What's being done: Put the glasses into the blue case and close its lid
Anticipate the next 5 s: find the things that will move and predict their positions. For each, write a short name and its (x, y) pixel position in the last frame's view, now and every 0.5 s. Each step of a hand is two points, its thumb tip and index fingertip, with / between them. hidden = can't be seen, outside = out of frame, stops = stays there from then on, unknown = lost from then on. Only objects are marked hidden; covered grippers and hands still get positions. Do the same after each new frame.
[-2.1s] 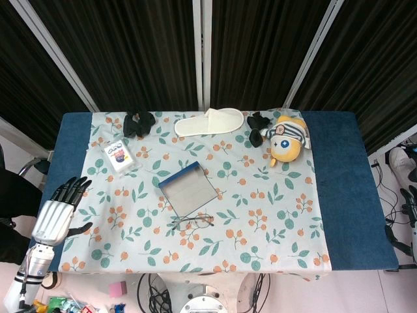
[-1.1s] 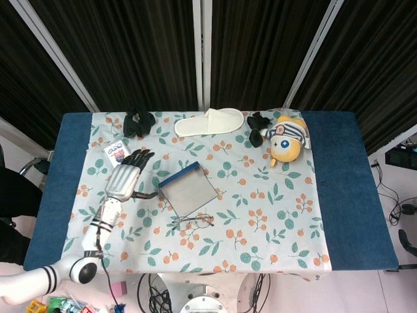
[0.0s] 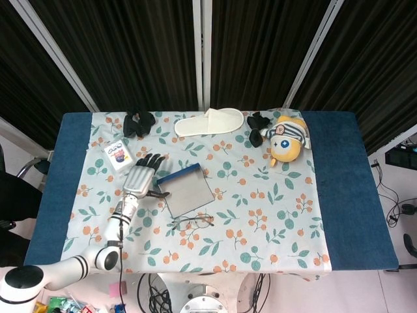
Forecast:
blue folding glasses case: (186, 190) (179, 190) stops
thin-framed glasses: (194, 222) (194, 222) (194, 222) (194, 222) (194, 222) (193, 222) (191, 222) (189, 222) (180, 208) (176, 193) (177, 186)
left robot hand: (169, 193)/(165, 157) (161, 186)/(157, 148) (162, 211)/(168, 175) (180, 230)/(189, 204) (190, 227)/(197, 211) (192, 222)/(194, 214) (191, 222)/(192, 216) (189, 222)/(190, 217) (180, 210)/(182, 204) (175, 196)/(177, 190) (175, 189)/(177, 183)
right robot hand: (405, 235)/(416, 209) (403, 234)/(416, 202) (400, 232)/(416, 198) (400, 233)/(415, 200) (404, 234)/(416, 204) (405, 235)/(416, 205) (405, 236)/(416, 205) (405, 236)/(416, 205) (404, 236)/(416, 205) (406, 235)/(416, 208) (410, 235)/(416, 213)

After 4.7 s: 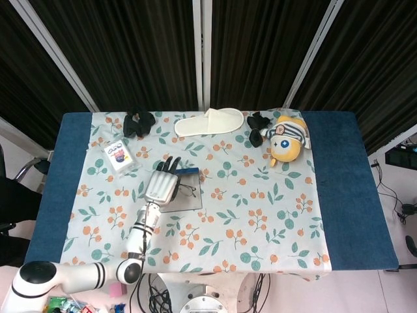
thin-framed glasses: (177, 189) (177, 185) (176, 185) (176, 186) (175, 185) (175, 177) (175, 177) (175, 177) (174, 177) (174, 177) (174, 181)
left robot hand: (175, 192)/(177, 186) (175, 186)/(177, 181) (174, 185)/(178, 172) (178, 185)/(186, 158) (182, 192)/(192, 162) (180, 182)/(186, 151) (182, 200)/(190, 162) (180, 210)/(188, 174) (177, 212)/(185, 183) (174, 204)/(180, 188) (173, 199)/(177, 190)
human hand: outside outside outside outside outside outside (1, 176)/(2, 185) outside outside outside (12, 171)/(18, 172)

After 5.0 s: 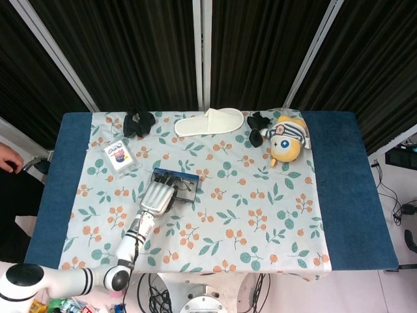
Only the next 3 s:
blue folding glasses case: (175, 185) (177, 185) (179, 186) (183, 179) (184, 177) stops
left robot hand: (173, 199)/(177, 190) (173, 196)/(179, 177) (174, 195)/(183, 164) (180, 183)/(190, 153) (180, 183)/(191, 148) (167, 190)/(175, 150) (115, 218)/(108, 176)
right robot hand: (407, 230)/(416, 206) (406, 229)/(416, 205) (405, 230)/(416, 205) (410, 230)/(416, 209) (409, 226)/(416, 203) (402, 224)/(411, 196) (381, 224)/(390, 186)
human hand: (12, 171)/(18, 172) (16, 134)/(21, 136) (17, 198)/(23, 198) outside outside (12, 195)/(22, 199) (37, 169)/(43, 171)

